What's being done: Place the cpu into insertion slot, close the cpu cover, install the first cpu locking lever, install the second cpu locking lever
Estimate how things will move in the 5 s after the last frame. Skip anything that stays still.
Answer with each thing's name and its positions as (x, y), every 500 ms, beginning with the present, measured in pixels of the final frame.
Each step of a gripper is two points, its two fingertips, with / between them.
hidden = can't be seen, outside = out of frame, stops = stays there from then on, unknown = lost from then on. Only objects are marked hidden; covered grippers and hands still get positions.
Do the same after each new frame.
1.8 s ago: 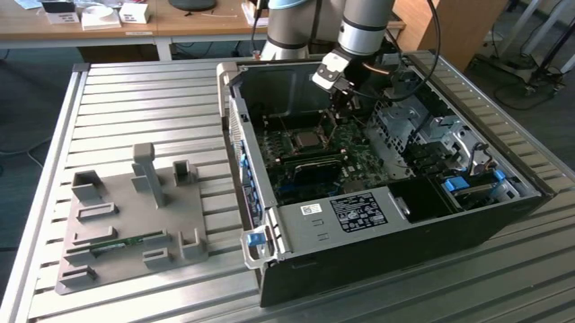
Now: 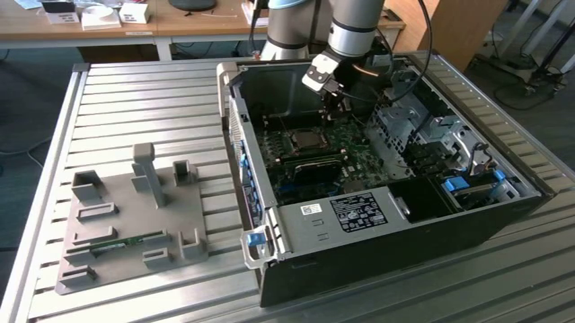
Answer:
metal CPU socket cover: (323, 123) (323, 123) (323, 123) (323, 123) (319, 125) (316, 127) (313, 129) (310, 131) (309, 134) stops
gripper: (330, 125)/(330, 125) (329, 125)/(329, 125) (328, 125)/(328, 125) (328, 125)/(328, 125) (325, 126)/(325, 126) (321, 127)/(321, 127) (317, 128)/(317, 128) (312, 129)/(312, 129) stops

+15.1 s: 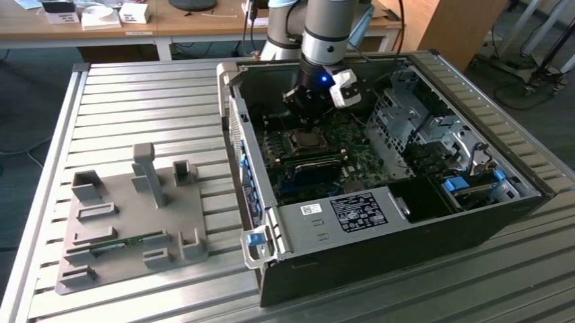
gripper: (309, 128)/(309, 128) (309, 128)/(309, 128) (309, 128)/(308, 128) (308, 128)/(308, 128) (308, 129)/(308, 129) (305, 130)/(305, 130) (303, 131)/(303, 131) (302, 132)/(302, 133) stops

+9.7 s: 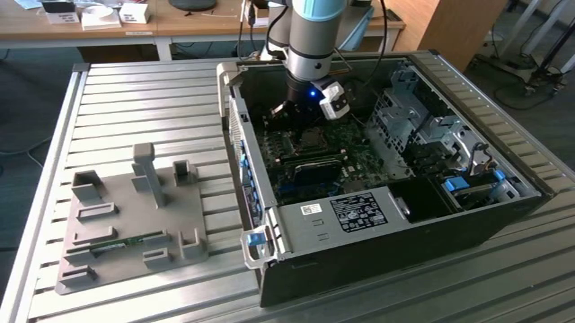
gripper: (298, 139)/(298, 139) (298, 139)/(298, 139) (298, 139)/(298, 139) (298, 139)/(298, 139) (298, 138)/(298, 138) (298, 136)/(298, 136) (299, 134)/(299, 134) (299, 131)/(299, 131) (299, 131)/(299, 131) (302, 130)/(302, 130) (306, 130)/(306, 130)

